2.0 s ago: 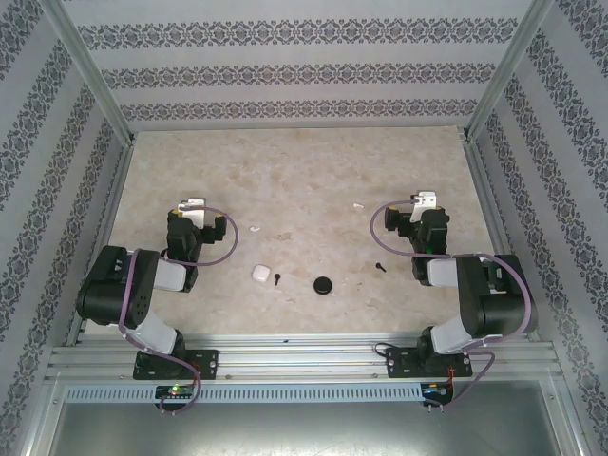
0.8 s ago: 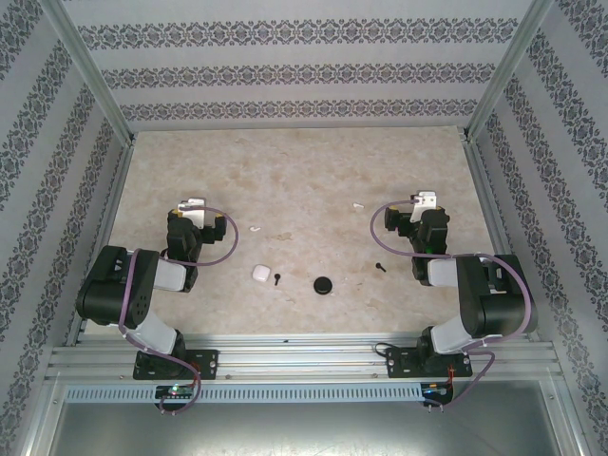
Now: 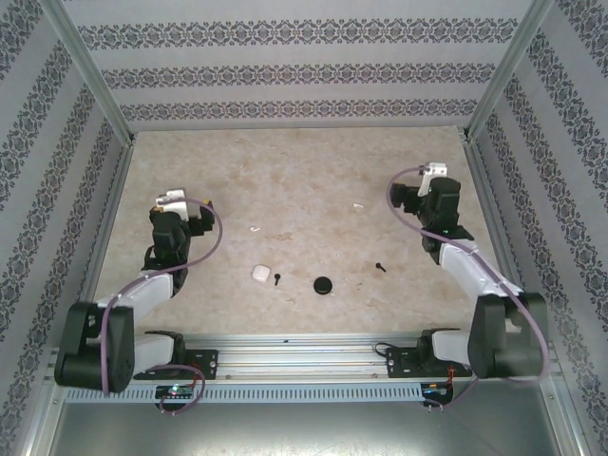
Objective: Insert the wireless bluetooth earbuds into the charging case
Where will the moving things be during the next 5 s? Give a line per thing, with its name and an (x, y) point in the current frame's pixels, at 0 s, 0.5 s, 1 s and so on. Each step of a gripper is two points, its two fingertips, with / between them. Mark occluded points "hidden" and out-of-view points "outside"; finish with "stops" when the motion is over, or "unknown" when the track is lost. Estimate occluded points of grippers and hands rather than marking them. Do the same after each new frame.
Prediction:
round black charging case: (323, 285) (323, 285) (323, 285) (323, 285) (323, 285) (321, 281) (319, 257) (323, 220) (326, 194) (325, 189) (325, 185)
robot's left gripper: (167, 205)/(202, 202) (169, 213)/(203, 203) (221, 244)/(255, 237) (245, 240)/(278, 243) (242, 244)/(274, 247) (236, 241)/(265, 246) (258, 233)/(279, 242) (277, 218)/(296, 228) (303, 193)/(322, 206) (317, 181)/(332, 191) (325, 183)/(329, 186)
robot's right gripper: (398, 184)/(431, 187) (348, 237)/(379, 234) (325, 281)/(352, 275) (310, 285)/(334, 279) (313, 288)/(332, 284) (314, 283)/(329, 282) (311, 257)/(325, 260) (316, 208)/(328, 217) (323, 182)/(331, 194) (325, 180)/(332, 192) (326, 176)/(332, 189)

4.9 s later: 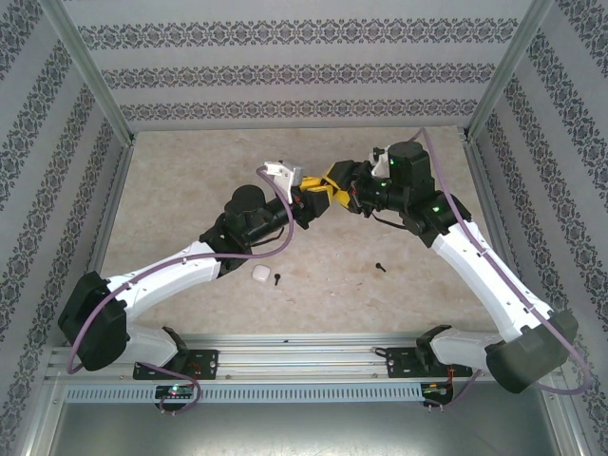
round black charging case: (325, 185) (324, 183) (303, 180) (308, 199) (308, 201) (308, 199) (305, 178) (298, 159) (291, 163) (292, 169) (293, 179)
robot's left gripper: (323, 182)/(330, 186) (319, 183)/(321, 185) (298, 181)/(299, 182) (303, 200)/(303, 202) (308, 199)/(308, 200) (307, 196)/(306, 198) (275, 164)/(279, 172) (282, 168)/(287, 176) (288, 163)/(290, 167) (290, 170)/(290, 170) (290, 183)/(290, 183)
robot's right gripper: (326, 176)/(332, 189) (339, 169)/(347, 183) (345, 177)/(352, 177) (315, 196)/(320, 190) (313, 199)/(316, 195) (311, 200)/(312, 198) (308, 181)/(310, 180) (299, 157)/(301, 156) (292, 163)/(293, 162) (294, 167)/(295, 166) (293, 176)/(297, 176)

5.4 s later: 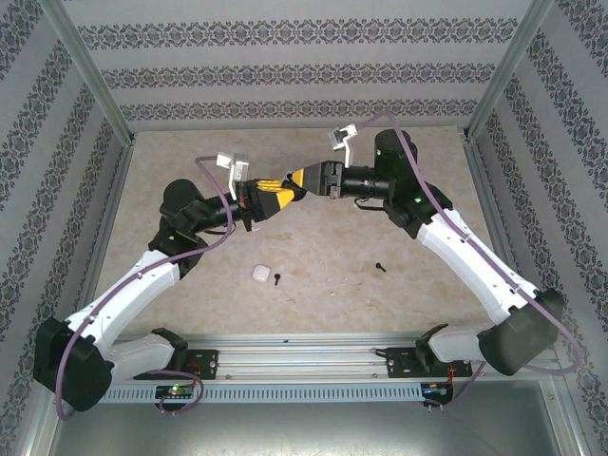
round black charging case: (295, 188) (286, 196) (268, 210) (257, 224) (254, 231) (252, 234) (252, 235) (252, 236) (253, 237) stops
robot's left gripper: (290, 190)/(290, 190) (285, 199)/(285, 199) (264, 216)/(264, 217) (254, 229)/(254, 229) (250, 235)/(251, 236) (249, 239)/(249, 239) (248, 240)/(248, 241) (248, 241)/(249, 241) (250, 241)/(250, 242) stops
robot's right gripper: (294, 177)/(300, 178) (294, 178)/(301, 181) (305, 193)/(316, 198) (288, 251)/(299, 255) (275, 267)/(285, 269) (272, 277)/(282, 277) (277, 280)/(283, 280) (284, 276)/(289, 276) (282, 272)/(291, 272) stops

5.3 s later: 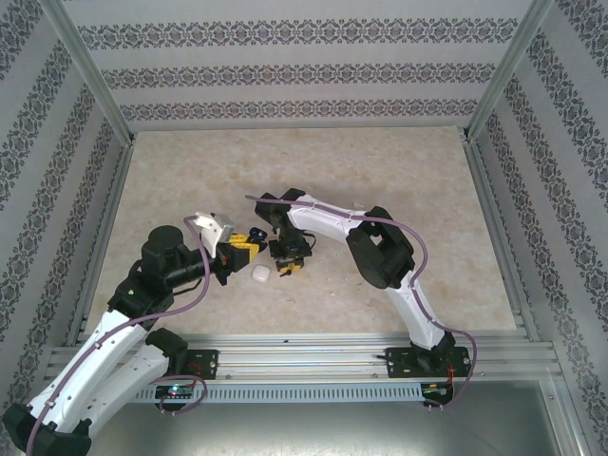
round black charging case: (257, 239) (256, 239) (256, 241) (255, 246) (252, 251) (256, 252) (260, 252) (266, 247) (270, 240) (271, 227) (273, 210)
black earbud: (286, 273) (287, 273) (287, 274) (284, 274) (283, 274) (285, 265) (288, 254) hidden hidden hidden (275, 201)
robot's left gripper: (254, 243)/(254, 244) (253, 242)/(254, 243) (253, 246)/(253, 246) (252, 250)/(252, 250) (249, 255)/(249, 255) (249, 259)/(249, 259) (255, 260)/(255, 261) (262, 250)/(262, 251) (266, 243)/(266, 244) (269, 232)/(269, 233) (269, 215)/(269, 216)
robot's right gripper: (286, 271)/(292, 270) (284, 273)/(298, 272) (283, 274)/(294, 275) (282, 272)/(289, 273) (280, 272)/(287, 273) (282, 272)/(286, 272) (288, 257)/(292, 256) (294, 243)/(297, 243) (298, 224)/(300, 223) (301, 204)/(302, 203) (281, 197)/(282, 197)

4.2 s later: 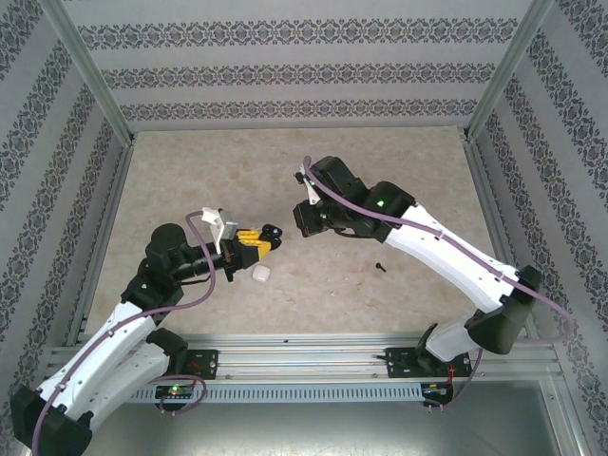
round black charging case: (271, 237) (272, 220) (272, 209) (272, 209) (273, 210) (272, 209) (271, 206) (272, 200) (273, 195) stops
black earbud: hidden hidden (273, 203) (270, 205) (269, 205) hidden hidden hidden (271, 192) stops
robot's left gripper: (267, 241)/(267, 241) (269, 222)/(270, 223) (269, 213)/(269, 214) (270, 214)/(270, 214) (270, 214)/(270, 215) (270, 214)/(270, 214) (269, 212)/(269, 212) (268, 204)/(268, 204) (269, 199)/(269, 200) (268, 192)/(268, 193) (267, 191)/(268, 192)
robot's right gripper: (299, 217)/(301, 216) (294, 197)/(295, 196) (278, 200)/(279, 200) (274, 201)/(275, 200) (273, 205)/(274, 205) (268, 208)/(276, 205) (265, 198)/(279, 194) (299, 192)/(313, 196) (279, 188)/(289, 198) (271, 183)/(276, 194) (272, 183)/(274, 188)

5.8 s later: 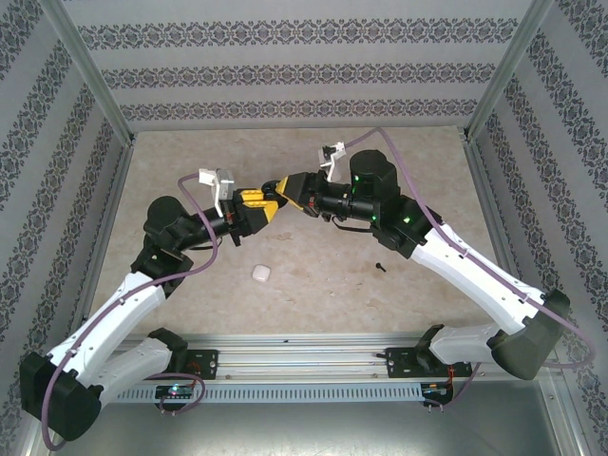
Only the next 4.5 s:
round black charging case: (275, 194) (275, 197) (273, 202) (273, 206) (276, 208) (277, 209) (277, 209) (279, 210) stops
black earbud: (272, 191) (272, 194) (271, 198) (271, 202) (274, 204) (275, 205) (275, 205) (277, 206) stops
robot's left gripper: (274, 198)/(276, 203) (277, 202)/(278, 204) (271, 208)/(272, 209) (271, 212)/(272, 214) (275, 213)/(276, 215) (276, 214)/(277, 215) (276, 214)/(277, 215) (278, 214)/(280, 215) stops
robot's right gripper: (277, 189)/(280, 193) (277, 191)/(283, 197) (292, 187)/(302, 195) (338, 202)/(352, 208) (363, 252)/(382, 256) (369, 259)/(389, 263) (370, 264)/(388, 268) (359, 266)/(375, 271) stops

